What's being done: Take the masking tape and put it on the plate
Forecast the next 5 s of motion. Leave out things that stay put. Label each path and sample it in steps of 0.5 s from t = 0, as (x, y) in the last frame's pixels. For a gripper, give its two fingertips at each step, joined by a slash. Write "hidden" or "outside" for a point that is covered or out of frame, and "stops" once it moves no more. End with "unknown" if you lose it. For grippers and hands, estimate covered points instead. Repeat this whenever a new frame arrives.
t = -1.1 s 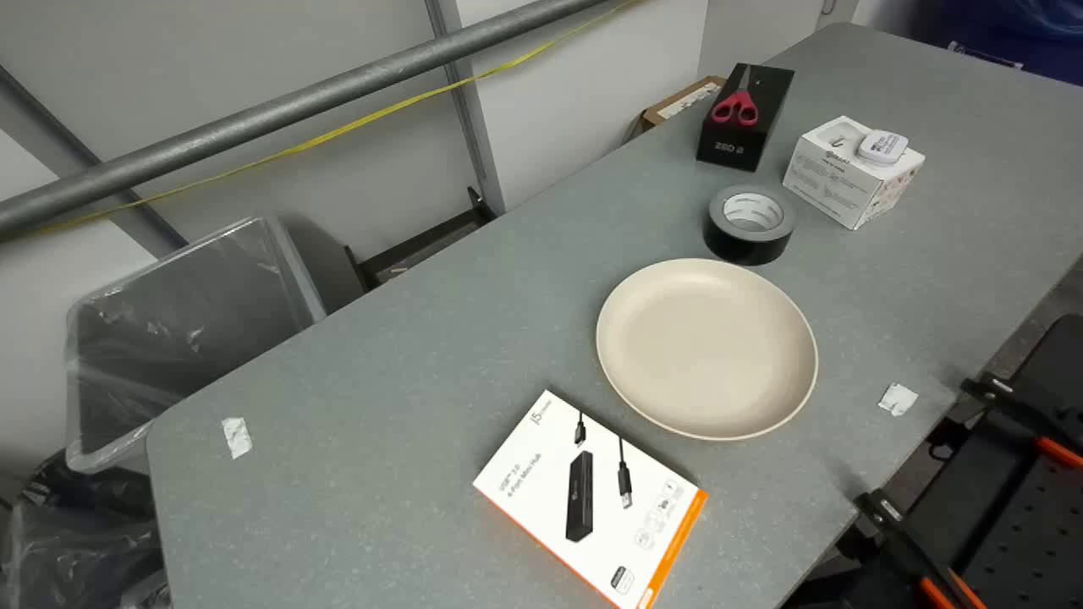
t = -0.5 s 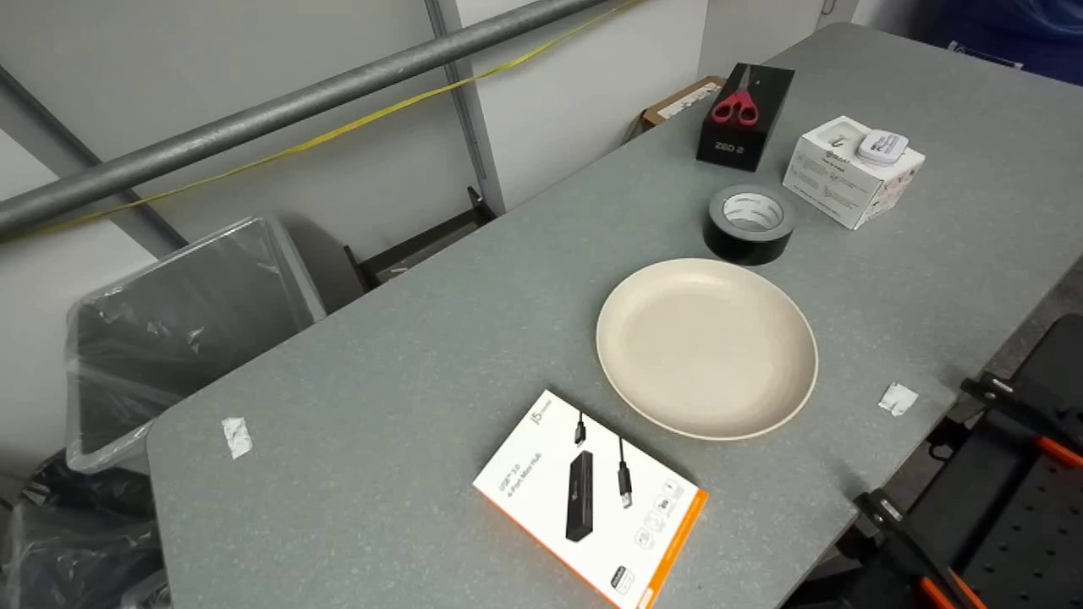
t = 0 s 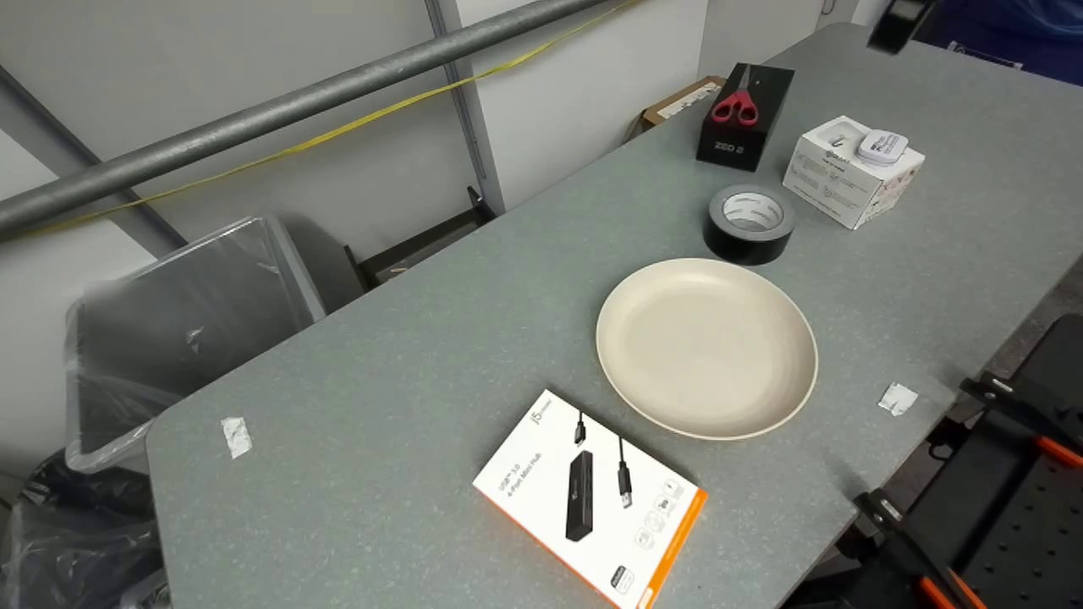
black tape roll: (750, 225) (750, 225) (750, 225) (750, 225) (748, 224) (734, 213) (729, 240) (726, 277) (723, 313) (710, 328) (704, 334)
black robot gripper: (880, 51)/(905, 34) (807, 141)/(845, 102) (775, 166)/(823, 127) (717, 221)/(772, 186) (693, 244)/(741, 216) (696, 235)/(714, 223) (701, 270)/(710, 259) (706, 315)/(712, 301) (711, 360)/(714, 343) (704, 374)/(708, 356) (701, 383)/(704, 351)

